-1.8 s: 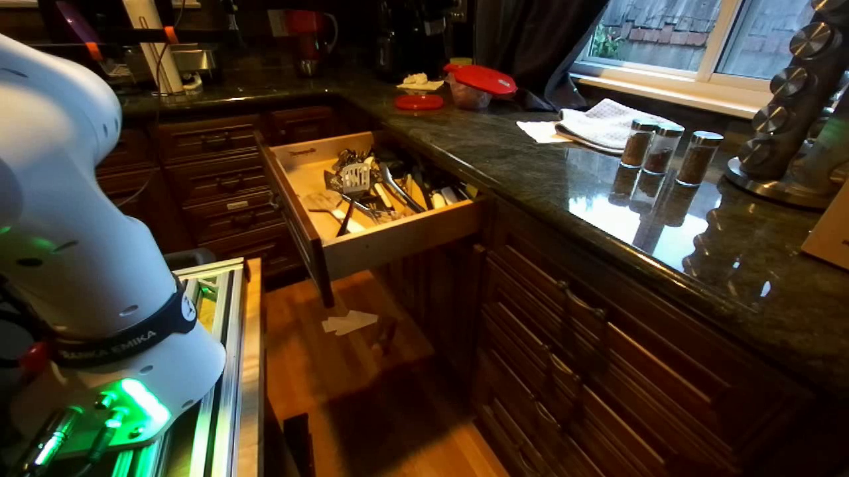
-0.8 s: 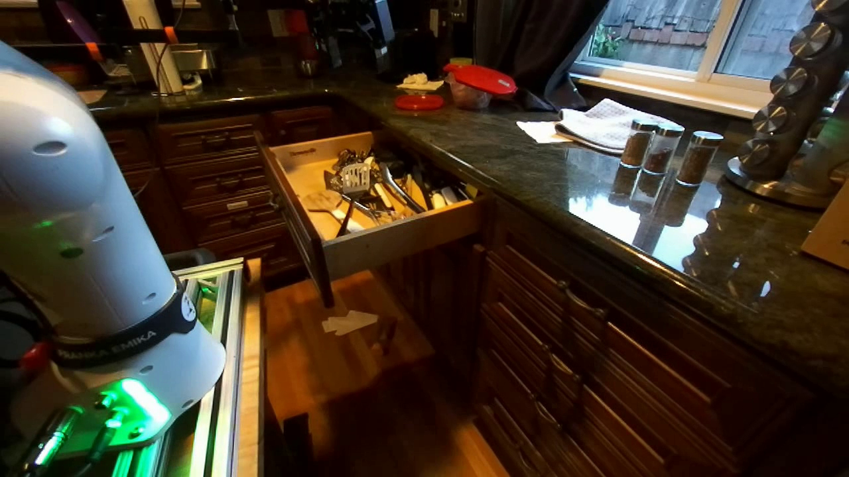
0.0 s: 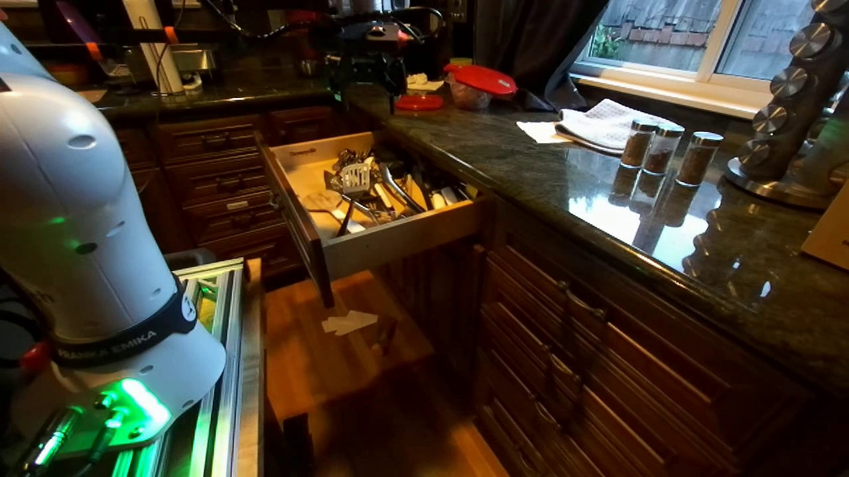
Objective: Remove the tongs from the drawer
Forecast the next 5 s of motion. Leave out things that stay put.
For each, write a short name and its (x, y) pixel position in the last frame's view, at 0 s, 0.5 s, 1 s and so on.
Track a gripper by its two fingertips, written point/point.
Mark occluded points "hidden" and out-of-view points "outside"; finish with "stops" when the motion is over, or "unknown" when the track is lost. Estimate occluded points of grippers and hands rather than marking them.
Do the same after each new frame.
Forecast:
gripper: (391, 112)/(348, 111) (391, 116)/(348, 117) (392, 146)/(353, 148) (403, 165)/(366, 173) (411, 176)/(379, 185) (416, 182)/(390, 190) (416, 191)/(394, 197) (416, 198)/(399, 202) (407, 195)/(402, 196) (395, 187)/(393, 188) (393, 184)/(391, 185)

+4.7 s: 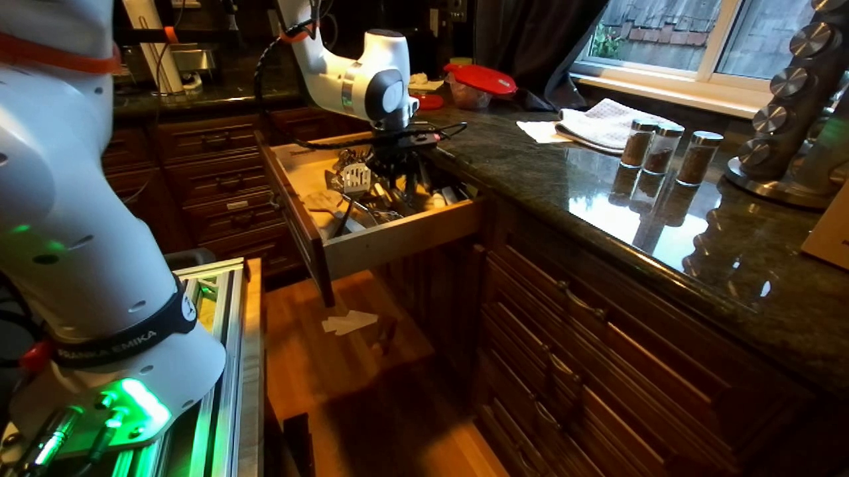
metal tongs: (394, 189) (395, 190) (401, 191) (393, 191) (383, 176) (404, 144) (424, 112) (447, 111) (455, 110) (462, 117) (474, 129)
wooden utensil drawer: (367, 205) (367, 205) (367, 205) (362, 207) (352, 211) stops
gripper: (393, 186)/(391, 186) (393, 183)/(391, 184) (397, 188)/(396, 189) (385, 193)/(383, 193) (368, 175)/(367, 175) (390, 132)/(388, 132) (414, 105)/(413, 105) (432, 103)/(430, 103) (441, 106)/(440, 106) (447, 116)/(445, 115) (458, 127)/(457, 127)

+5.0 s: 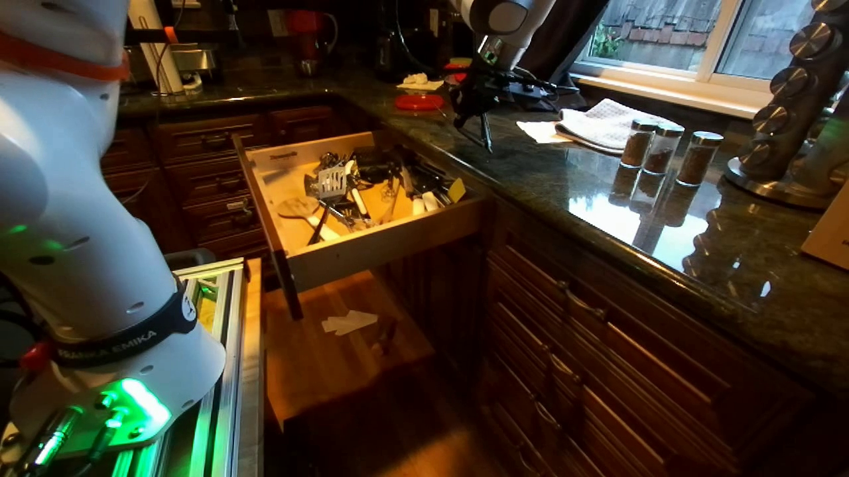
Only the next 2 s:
gripper: (458, 127)/(457, 127) (469, 135)/(462, 134) (481, 126)/(457, 124) (494, 85)/(457, 84) (481, 92)/(440, 88)

